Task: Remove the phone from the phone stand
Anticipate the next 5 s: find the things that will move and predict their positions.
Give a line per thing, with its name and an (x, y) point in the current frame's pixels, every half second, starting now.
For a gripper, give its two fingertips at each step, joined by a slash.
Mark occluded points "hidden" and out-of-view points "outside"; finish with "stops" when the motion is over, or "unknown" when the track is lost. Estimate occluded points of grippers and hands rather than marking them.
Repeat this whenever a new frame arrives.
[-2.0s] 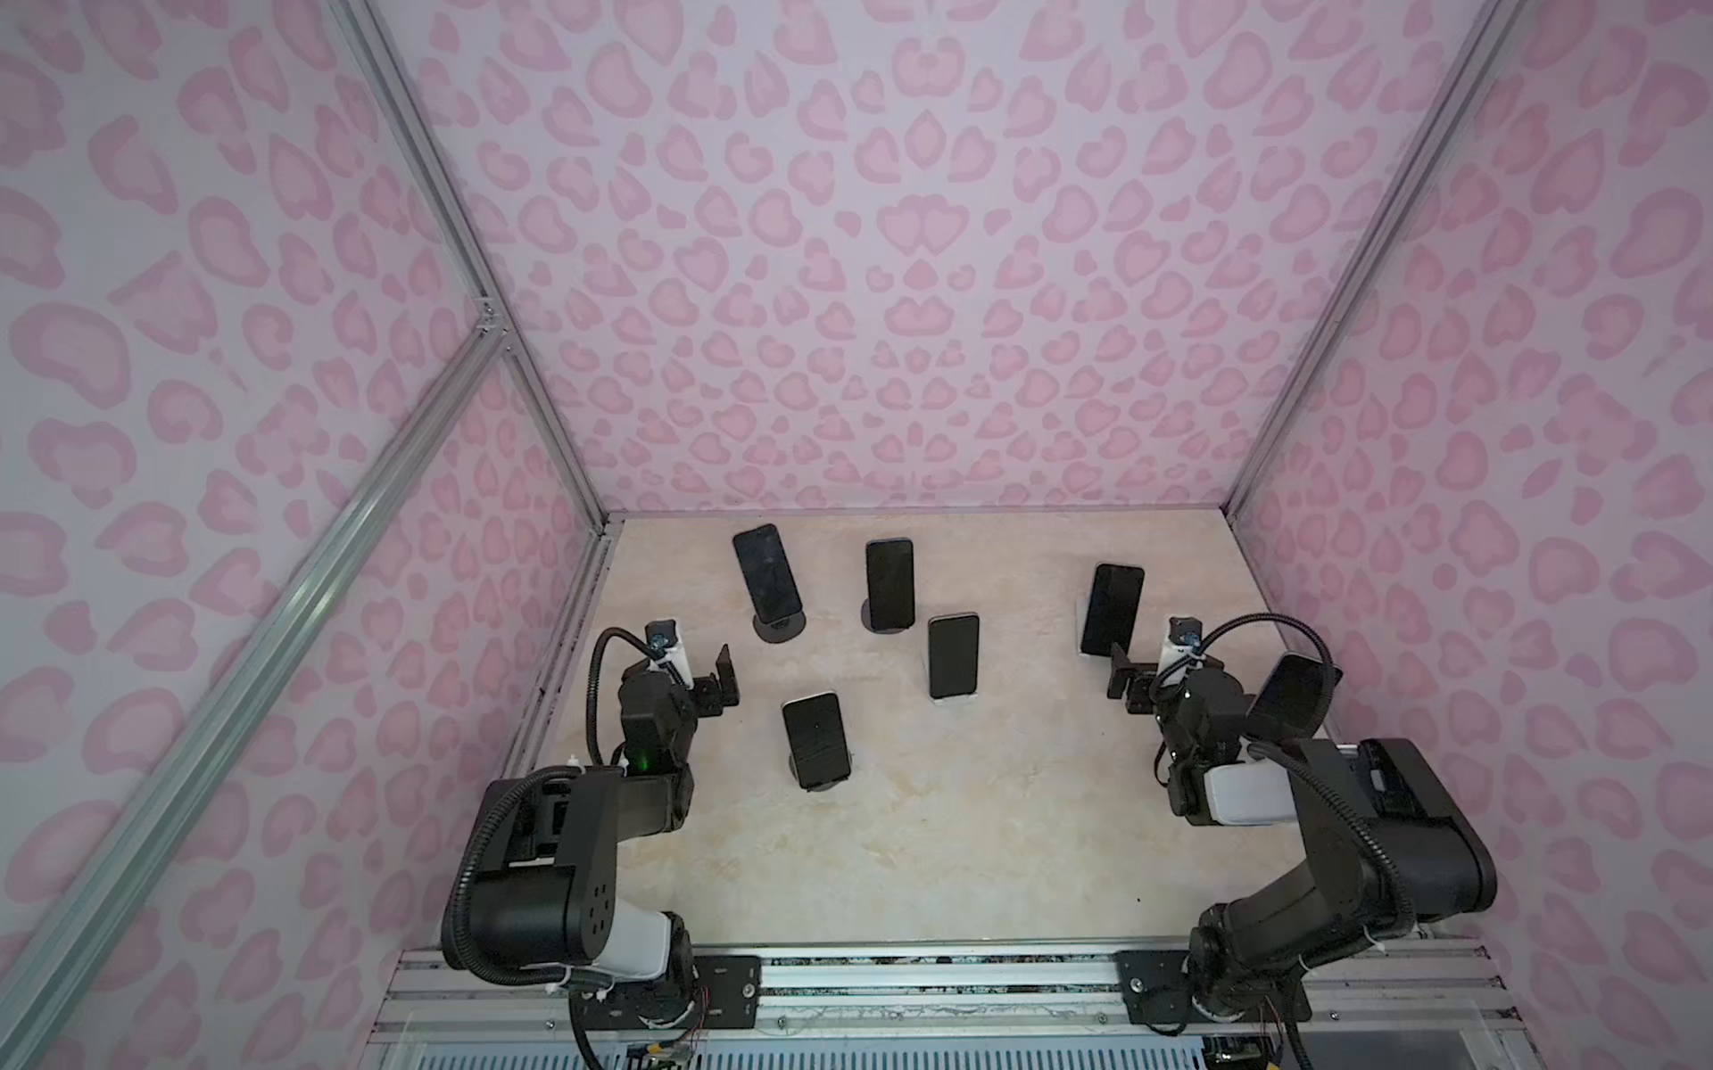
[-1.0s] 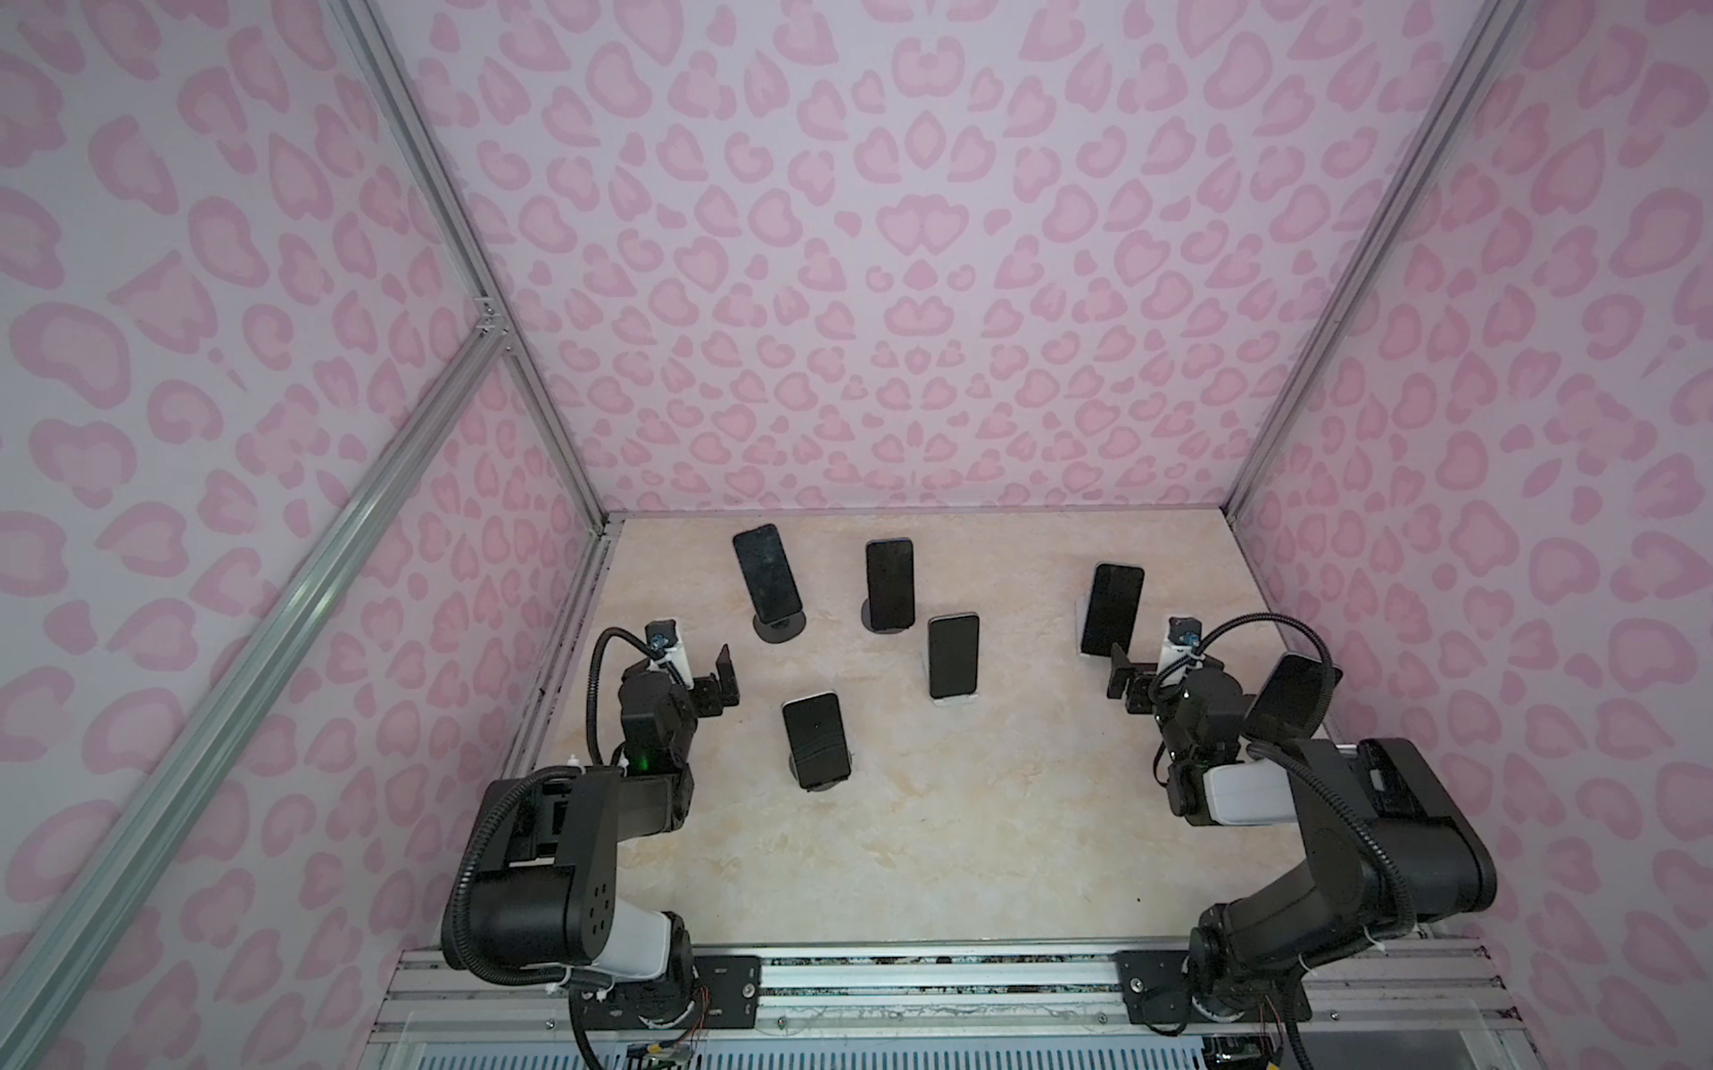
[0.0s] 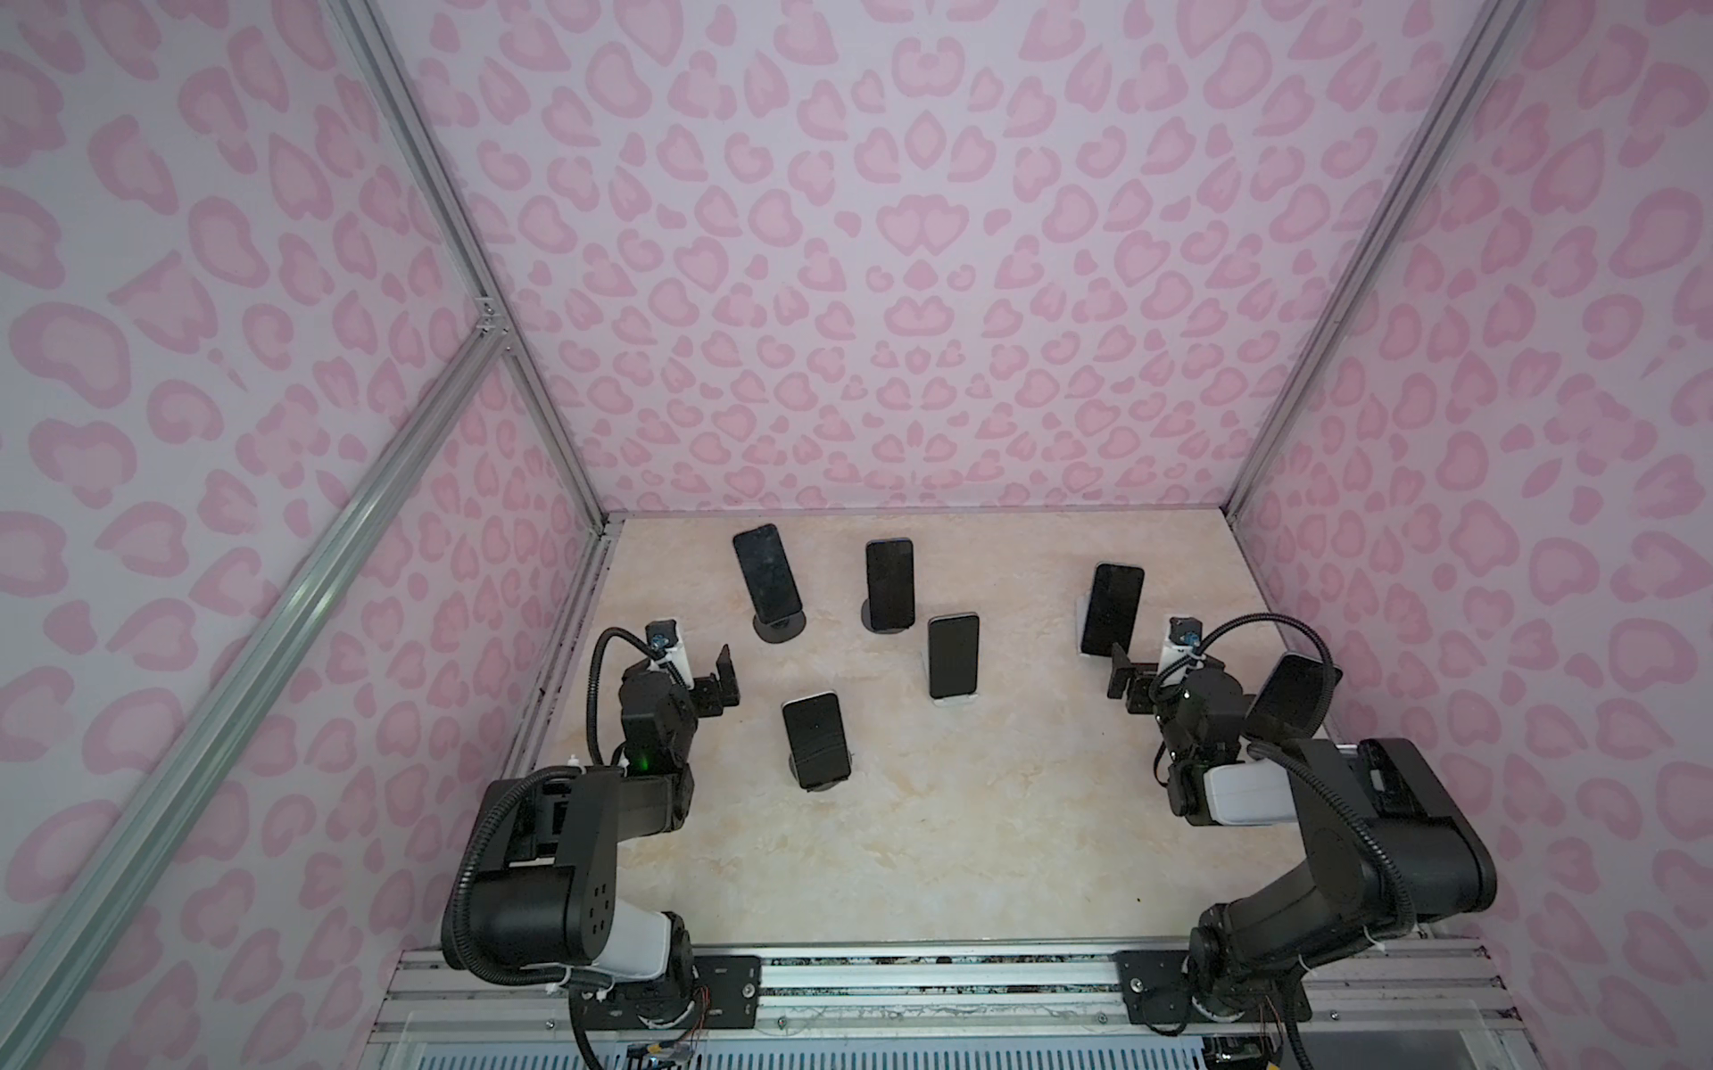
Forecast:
robot's left gripper: (662, 654)/(728, 650) (662, 654)/(728, 650) (662, 654)/(728, 650) (653, 625)/(721, 621) (645, 575)/(720, 571) (677, 600)/(723, 573) (670, 643)/(709, 602) (729, 696)/(765, 656) stops
robot's right gripper: (1116, 647)/(1184, 648) (1118, 647)/(1185, 648) (1118, 647)/(1185, 648) (1123, 619)/(1192, 621) (1094, 570)/(1169, 566) (1120, 589)/(1171, 607) (1069, 602)/(1125, 613) (967, 625)/(1036, 623) (926, 616)/(993, 609) (919, 619)/(985, 612) (921, 624)/(981, 619)

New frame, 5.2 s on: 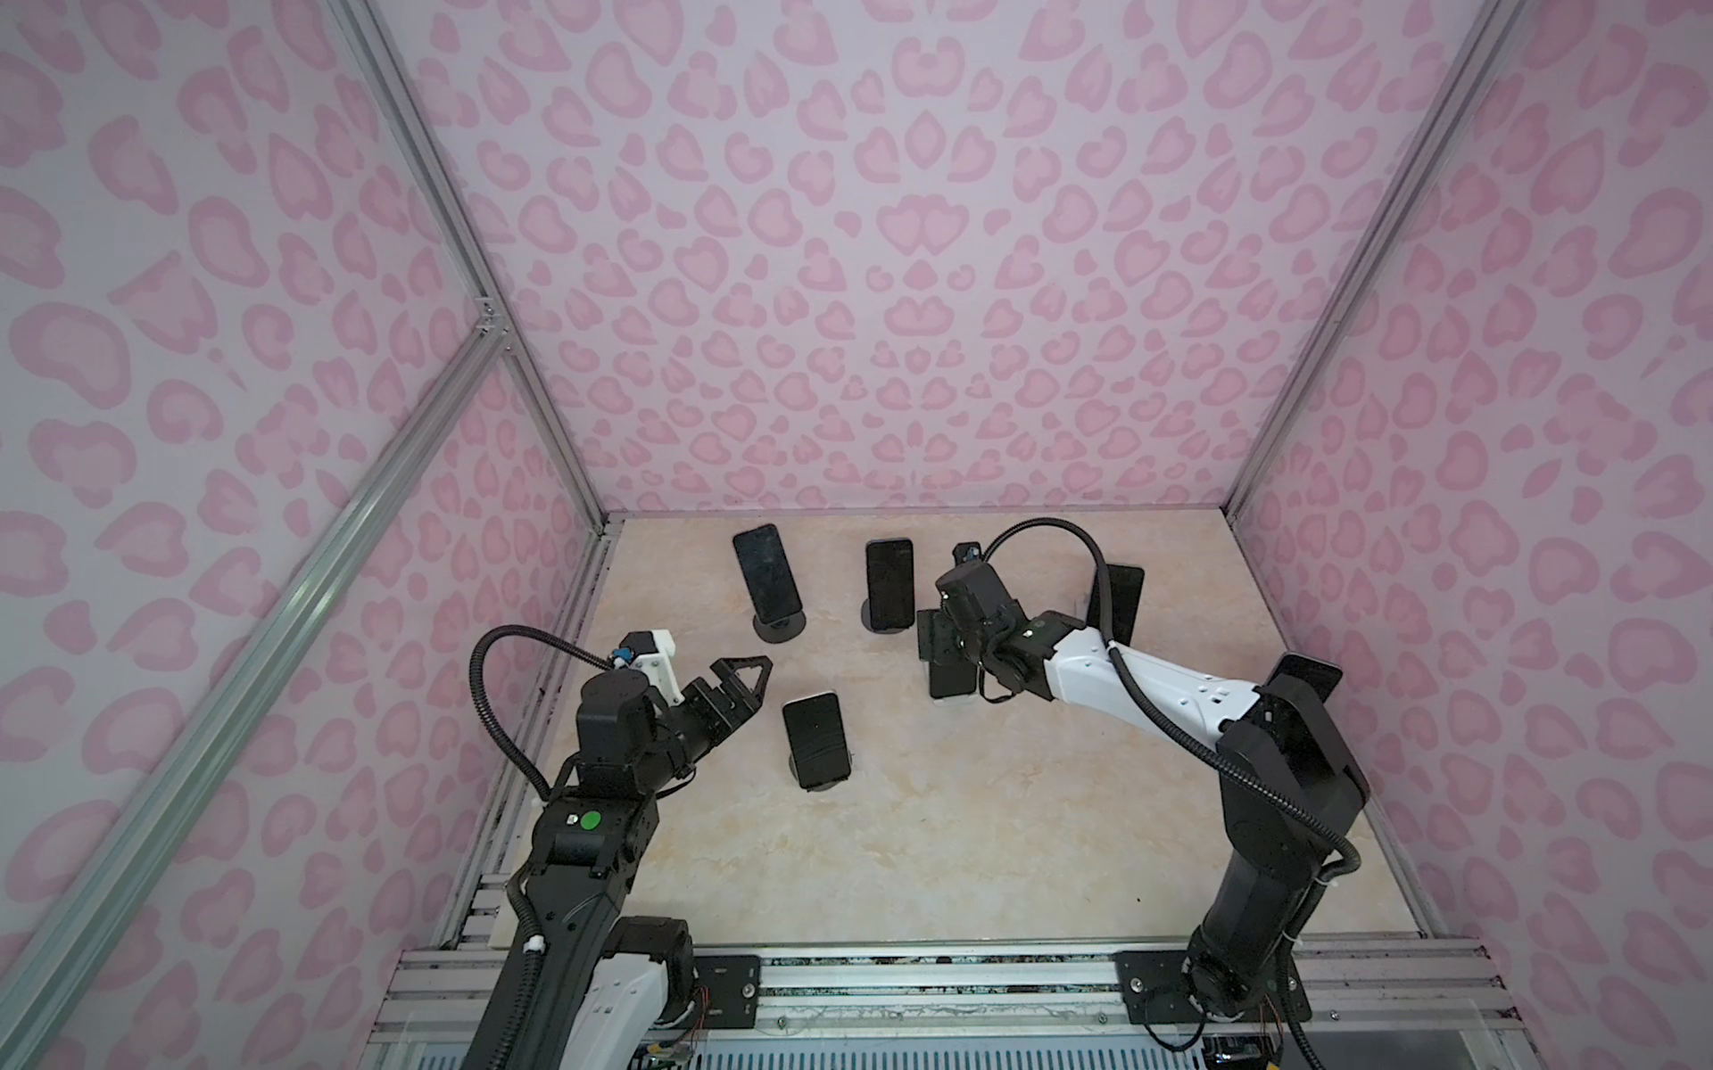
black phone: (953, 655) (953, 655) (953, 647) (965, 643) (1008, 677) (1045, 747) (1033, 787) (1015, 805) (992, 812) stops
robot's left gripper: (729, 698)/(769, 662) (729, 697)/(770, 663) (729, 697)/(770, 663) (729, 693)/(769, 659) (728, 689)/(767, 654) (742, 684)/(781, 653) (753, 667)/(793, 646) (753, 670)/(794, 648) (754, 679)/(794, 654) stops
robot's right gripper: (922, 626)/(979, 621) (924, 629)/(976, 624) (929, 627)/(979, 623) (937, 612)/(988, 607) (991, 649)/(1045, 642) (1028, 729)/(1082, 726) (1011, 753)/(1062, 753) (989, 761)/(1038, 762) (958, 767)/(1007, 768) stops

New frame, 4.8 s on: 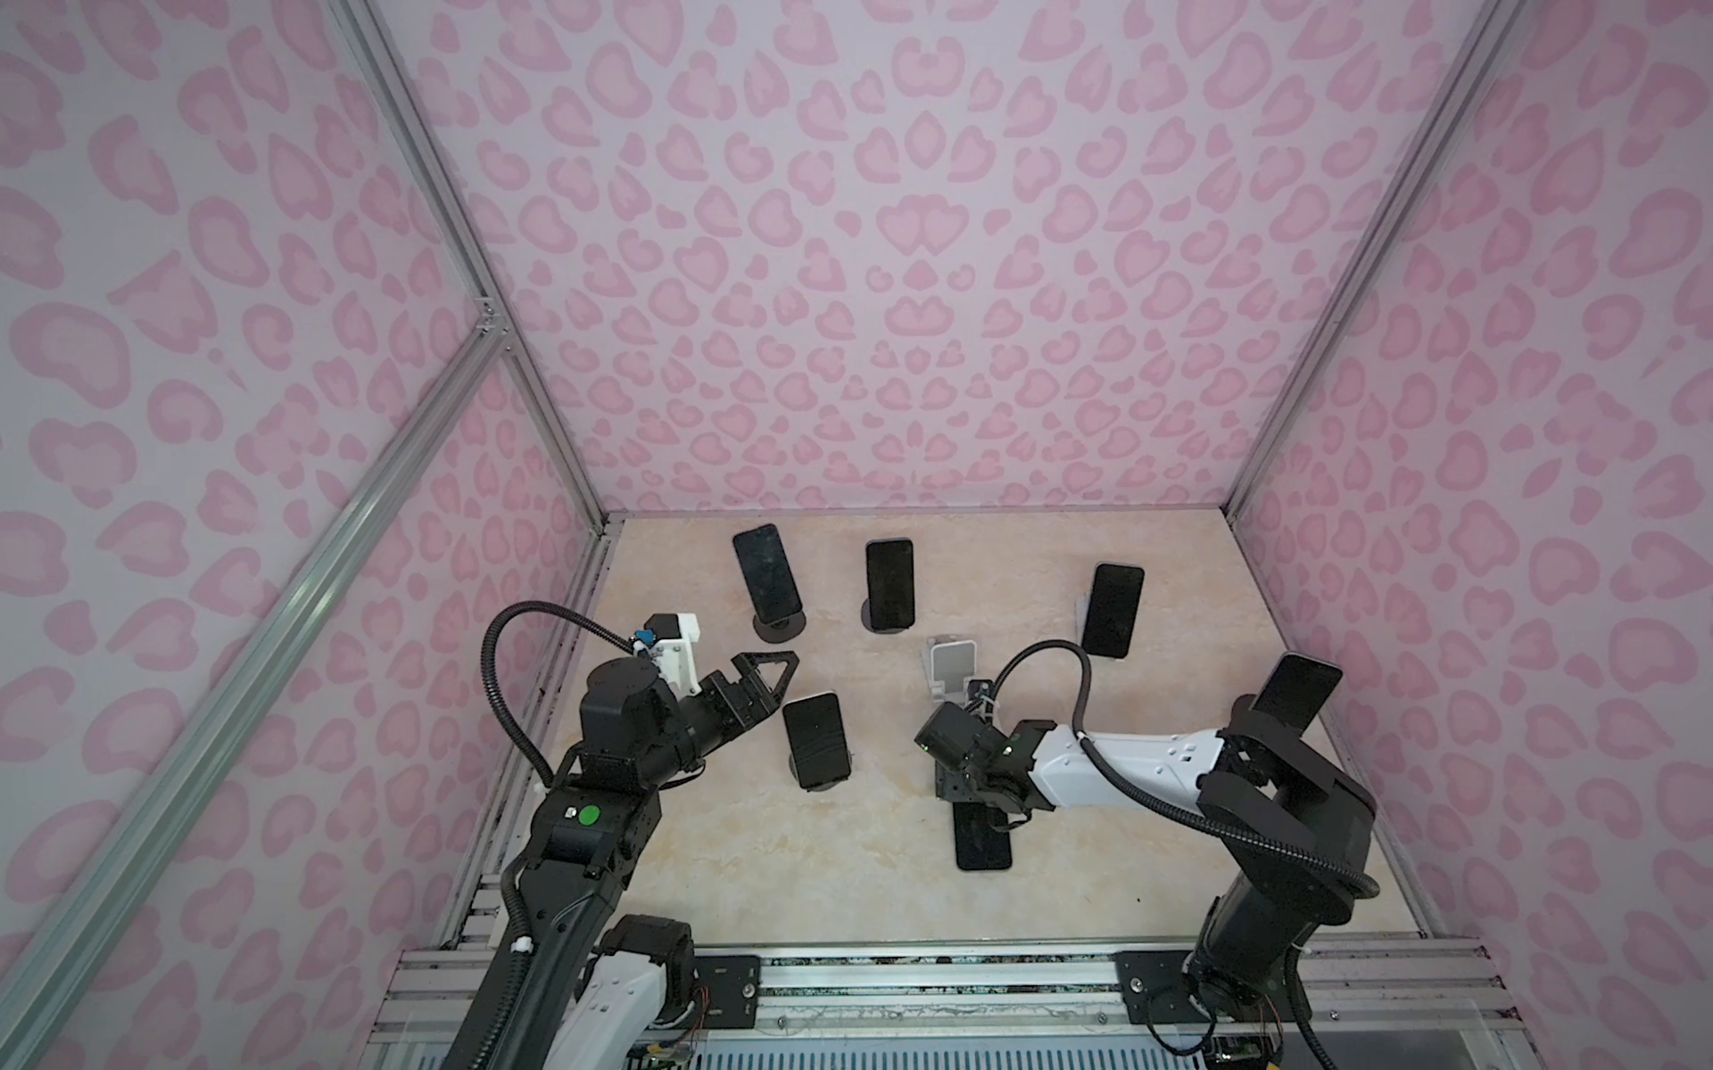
white phone stand: (953, 669) (953, 669) (953, 669) (955, 669) (957, 669) (958, 669) (965, 580) stops
robot's left gripper: (754, 686)/(796, 658) (751, 691)/(792, 661) (743, 692)/(783, 662) (739, 701)/(780, 673) (739, 699)/(782, 672) (735, 697)/(777, 668) (730, 704)/(772, 672) (731, 700)/(775, 666) (735, 683)/(780, 648) (744, 692)/(782, 663) (807, 687)/(844, 666)
robot's right gripper: (947, 770)/(998, 770) (939, 771)/(995, 770) (936, 690)/(1007, 685) (922, 655)/(986, 643) (934, 659)/(980, 652) (942, 654)/(983, 649) (965, 568)/(1006, 568) (939, 552)/(976, 550) (940, 552)/(991, 550) (1030, 575)/(1092, 582) (1099, 572)/(1169, 587)

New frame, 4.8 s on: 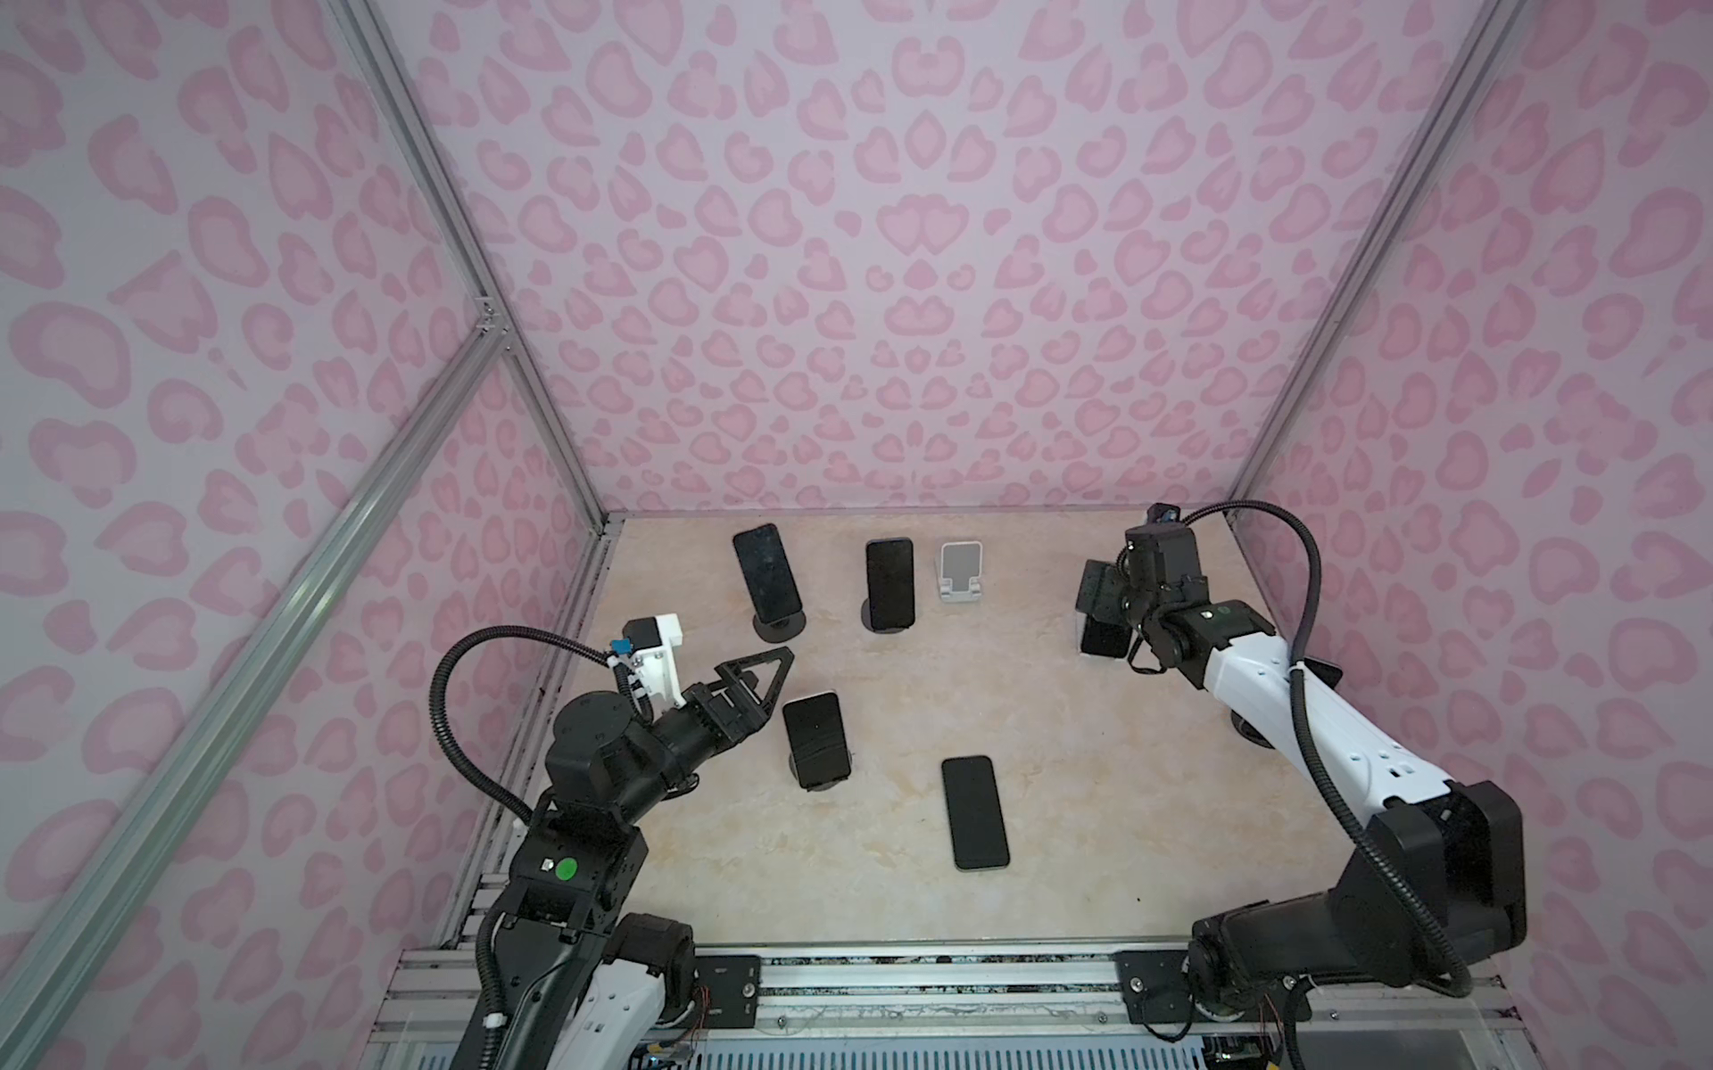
black phone: (1111, 610) (1111, 610) (1111, 610) (1111, 610) (1111, 610) (1109, 607) (1092, 621) (1069, 693) (1049, 762) (1040, 798) (1044, 808)
robot's left gripper: (757, 676)/(791, 654) (818, 661)/(859, 650) (822, 666)/(864, 654) (831, 666)/(874, 654) (829, 666)/(871, 654) (825, 664)/(869, 654) (799, 674)/(845, 661) (735, 705)/(786, 680) (740, 713)/(793, 687) stops
robot's right gripper: (1088, 578)/(1157, 592) (1099, 556)/(1166, 569) (1091, 576)/(1156, 586) (1087, 586)/(1141, 594) (1090, 586)/(1136, 593) (1094, 577)/(1141, 585) (1069, 589)/(1119, 592) (1034, 673)/(1086, 665) (1008, 747)/(1056, 737) (1008, 777)/(1057, 772) (1012, 786)/(1061, 785)

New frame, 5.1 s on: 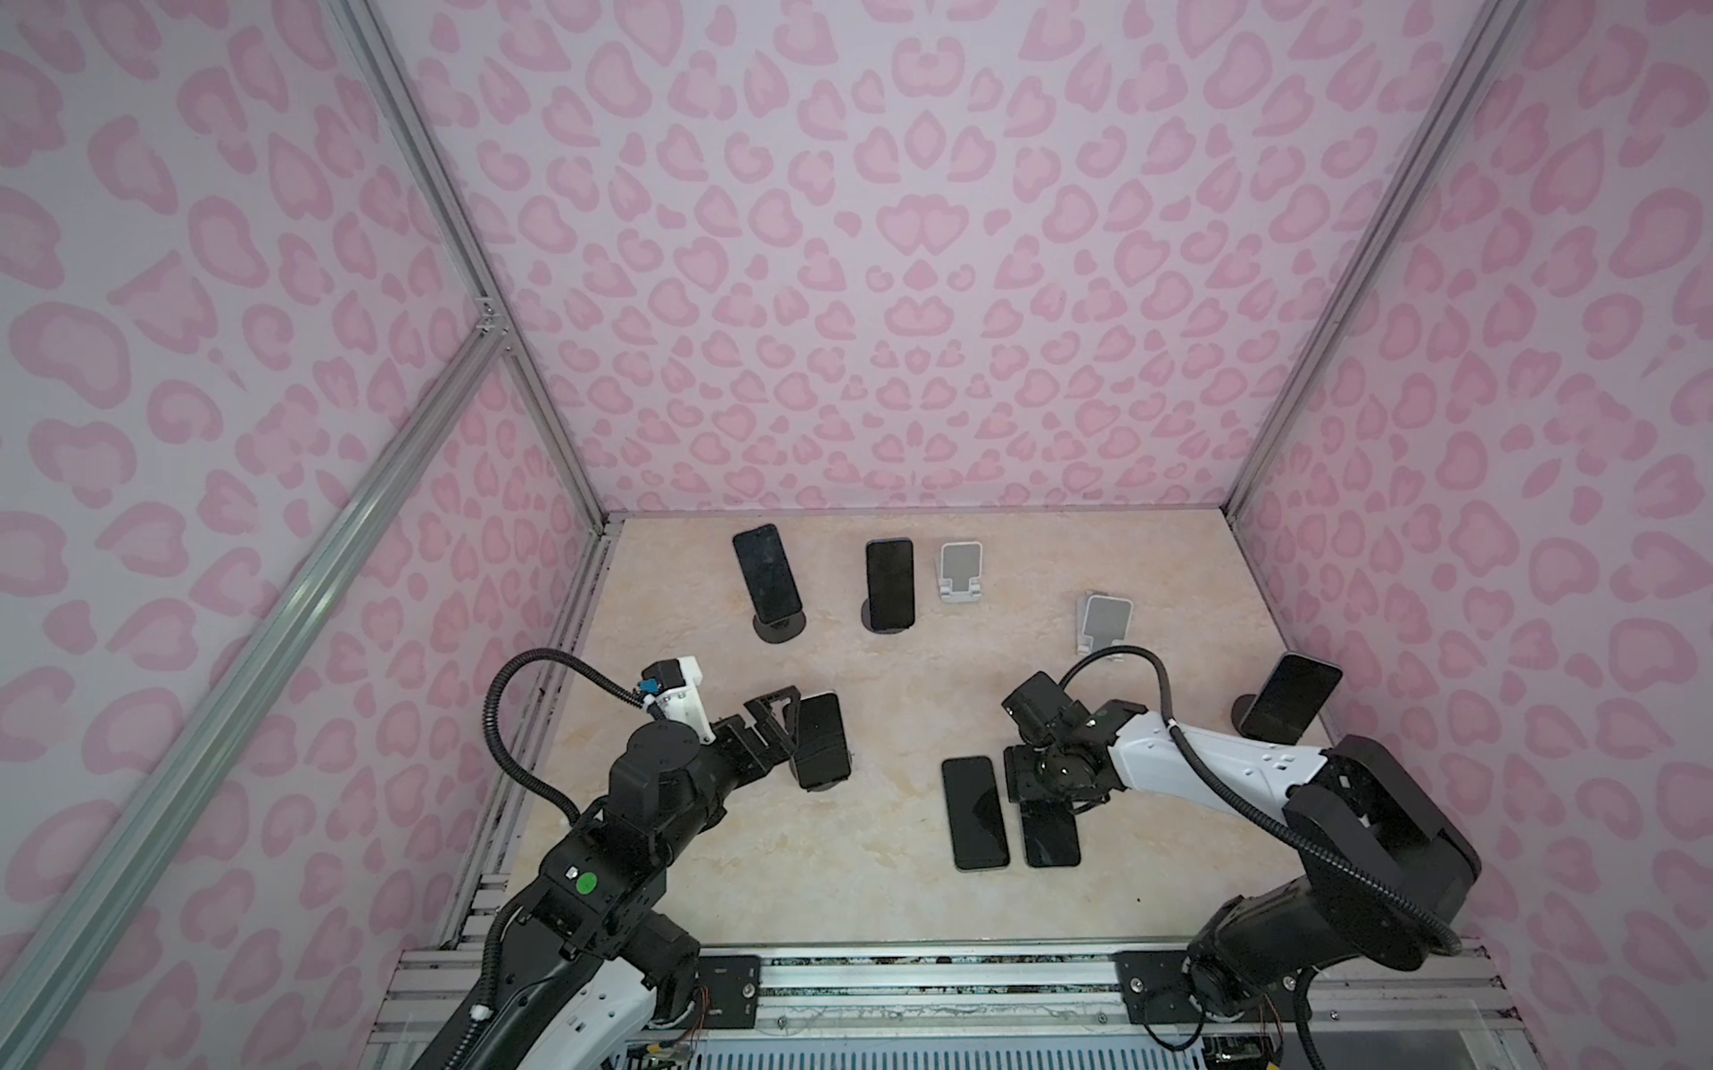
white phone stand: (1103, 623) (1103, 623) (1103, 623) (1103, 623) (1103, 623) (1103, 623) (1078, 601) (1050, 575) (1026, 562) (1008, 569) (1001, 572)
robot's right gripper: (1012, 784)/(1061, 783) (1009, 774)/(1060, 774) (1003, 773)/(1056, 772) (999, 779)/(1048, 779) (1003, 748)/(1062, 748) (1070, 618)/(1140, 631) (1074, 604)/(1137, 612) (1071, 604)/(1111, 610) (997, 551)/(1033, 553) stops

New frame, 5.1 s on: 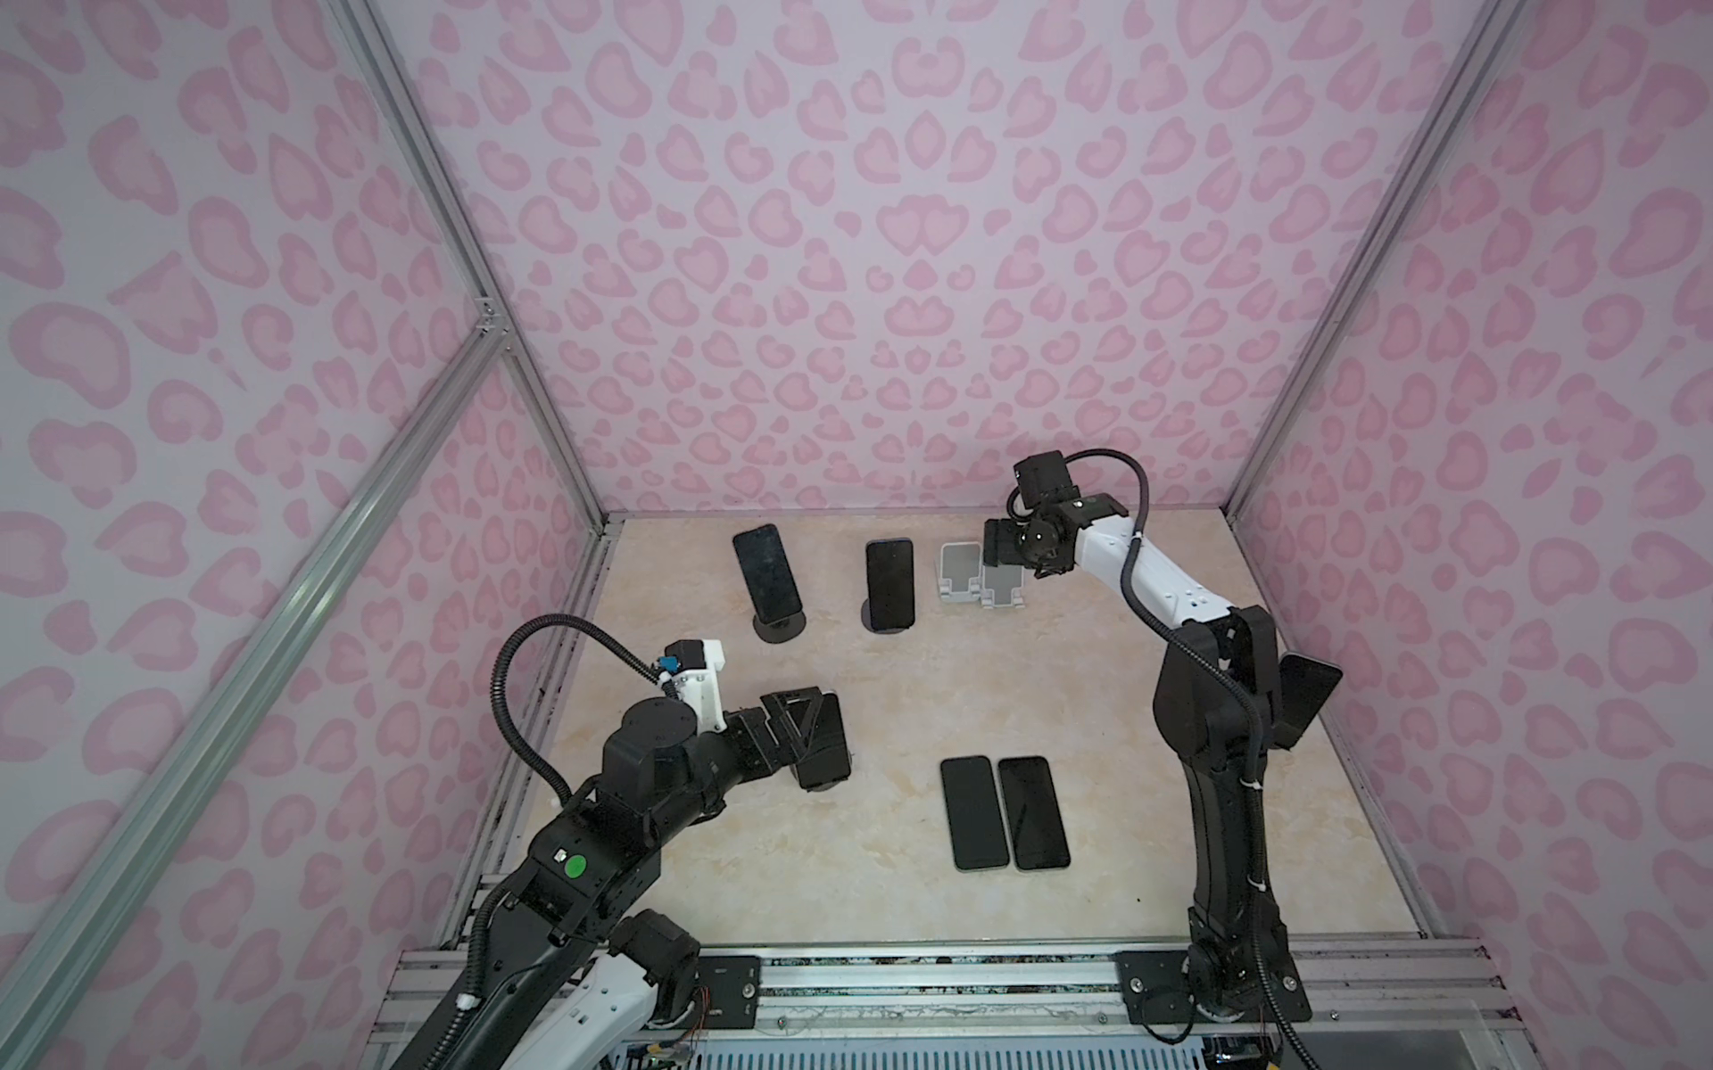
robot's left gripper: (765, 711)/(819, 692) (767, 713)/(822, 694) (767, 714)/(823, 694) (746, 710)/(812, 693) (753, 718)/(833, 700) (777, 729)/(854, 710) (775, 728)/(850, 712) (782, 731)/(855, 717) (782, 727)/(855, 716) stops
robot's right gripper: (987, 550)/(1038, 553) (979, 569)/(1026, 570) (993, 572)/(1029, 571) (992, 565)/(1044, 565) (1028, 598)/(1090, 601) (1027, 622)/(1089, 624) (1013, 651)/(1073, 648) stops

